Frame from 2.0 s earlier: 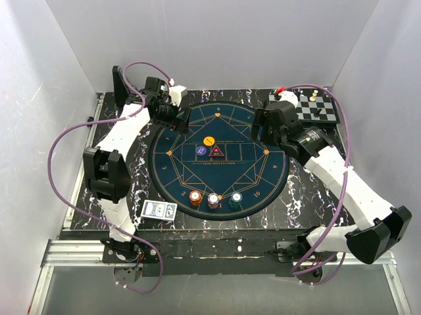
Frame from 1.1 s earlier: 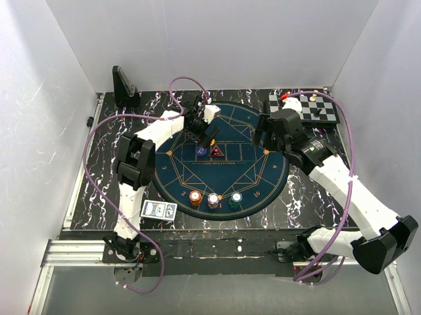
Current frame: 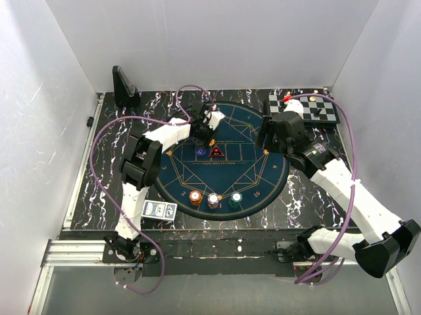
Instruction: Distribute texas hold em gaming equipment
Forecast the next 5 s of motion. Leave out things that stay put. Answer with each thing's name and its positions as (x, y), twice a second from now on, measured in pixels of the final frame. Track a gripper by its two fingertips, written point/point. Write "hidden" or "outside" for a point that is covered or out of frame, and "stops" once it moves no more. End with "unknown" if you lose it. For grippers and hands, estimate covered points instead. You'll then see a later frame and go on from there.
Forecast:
blue round blind button: (201, 150) (180, 160) (174, 163) (173, 163) (173, 163) (160, 162) (155, 161) stops
left gripper: (198, 147)/(205, 149) (176, 155)/(184, 158) (169, 157)/(176, 160) (170, 158)/(177, 162) (170, 159)/(177, 165) (158, 159)/(164, 163) (149, 157)/(157, 162) (150, 129)/(162, 131) (149, 132)/(161, 135) (147, 134)/(160, 138) (142, 134)/(154, 137)
right gripper: (257, 147)/(268, 151) (259, 148)/(270, 152) (254, 147)/(266, 151) (248, 146)/(260, 149) (242, 145)/(255, 148) (241, 145)/(254, 148) (222, 138)/(234, 140) (199, 147)/(213, 147) (202, 145)/(215, 145) (209, 135)/(221, 136) (202, 139)/(215, 140)

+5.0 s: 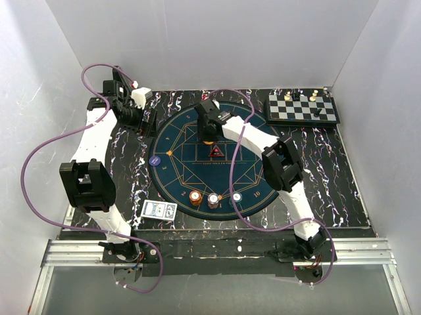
yellow round blind button: (209, 140) hidden hidden hidden hidden hidden hidden (220, 125) hidden (220, 125) (220, 125)
red triangular all-in marker: (216, 152) (216, 152) (216, 152) (216, 152) (216, 152) (219, 155) (234, 163) (263, 176) (264, 178) hidden hidden
left gripper: (141, 135)/(153, 137) (141, 134)/(153, 136) (140, 134)/(152, 136) (139, 134)/(151, 136) (139, 133)/(150, 135) (136, 133)/(148, 134) (135, 133)/(147, 135) (135, 135)/(147, 137) (134, 136)/(147, 138) (128, 138)/(141, 139) (123, 141)/(136, 142)
right gripper: (201, 140)/(214, 140) (201, 143)/(214, 144) (204, 137)/(216, 138) (204, 138)/(216, 139) (202, 141)/(215, 141) (203, 149)/(216, 149) (227, 160)/(238, 160) (252, 170)/(262, 169) (219, 156)/(233, 155) (195, 184)/(208, 179) (187, 199)/(201, 192)

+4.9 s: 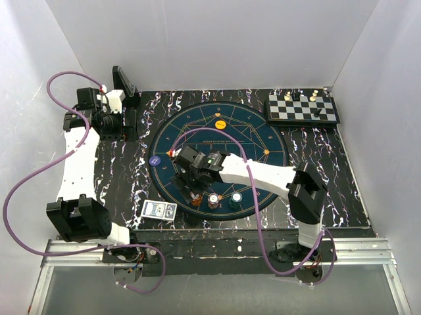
small orange poker chip stack: (195, 196) (195, 196) (195, 196) (195, 191) hidden (174, 163) (170, 164) stops
left gripper: (123, 140)/(136, 141) (122, 145)/(136, 146) (124, 146)/(138, 148) (126, 148)/(140, 150) (127, 146)/(141, 147) (128, 144)/(142, 145) (127, 145)/(142, 146) (124, 147)/(139, 148) stops
right gripper: (187, 199)/(201, 192) (189, 203)/(201, 196) (191, 201)/(201, 196) (185, 178)/(194, 173) (174, 155)/(183, 152) (169, 164)/(180, 161) (167, 163)/(180, 160) (176, 160)/(190, 157) (184, 194)/(200, 189) (188, 201)/(201, 195) (191, 200)/(201, 195)

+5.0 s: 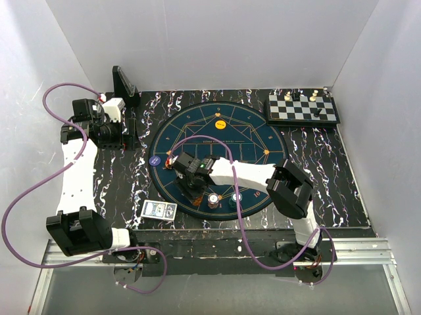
small orange poker chip stack: (196, 196) (196, 196) (208, 160) (225, 135) (233, 129) stops
right gripper: (191, 200)/(201, 195) (191, 199)/(201, 195) (203, 161)/(213, 158) (220, 134)/(231, 134) (228, 128)/(238, 128) (219, 132)/(235, 132) (191, 167)/(206, 163) (185, 194)/(201, 187) (187, 199)/(203, 192) (191, 202)/(203, 195) (192, 199)/(202, 194)

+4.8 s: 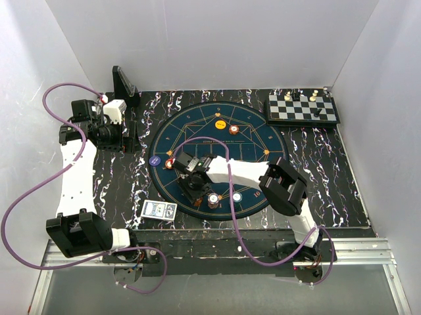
small orange poker chip stack: (197, 198) (196, 191) (211, 176) (244, 170) (251, 177) (251, 177) (251, 177) (251, 177) hidden hidden (251, 177)
small pale pink poker chip stack: (213, 199) (213, 199) (213, 199) (213, 199) (213, 199) (213, 199) (213, 199) (213, 199) (213, 199) (213, 197) (210, 184)
right gripper: (192, 201)/(203, 196) (191, 194)/(201, 189) (205, 177)/(216, 174) (239, 168)/(250, 167) (243, 174)/(258, 173) (225, 173)/(242, 171) (205, 180)/(221, 175) (201, 194)/(218, 187) (205, 200)/(220, 194) (207, 199)/(219, 194) (205, 186)/(216, 182)

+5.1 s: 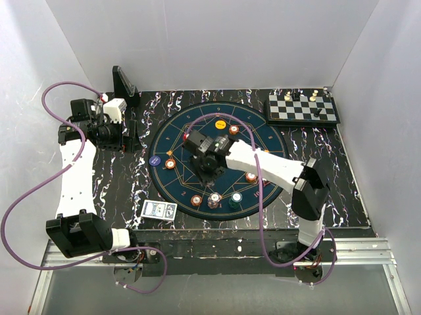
small pale pink poker chip stack: (209, 182) (192, 160) (184, 159) stops
small pale pink poker chip stack: (214, 198) (214, 198) (214, 198) (214, 198) (214, 198) (214, 198) (214, 198) (214, 198) (214, 198) (214, 196) (220, 157)
right gripper: (204, 183)/(215, 179) (186, 161)/(197, 158) (179, 159)/(190, 157) (177, 157)/(191, 154) (189, 158)/(205, 153) (203, 194)/(219, 187) (205, 201)/(220, 195) (208, 202)/(220, 196) (209, 203)/(220, 197) (209, 199)/(220, 194) (215, 158)/(226, 155)

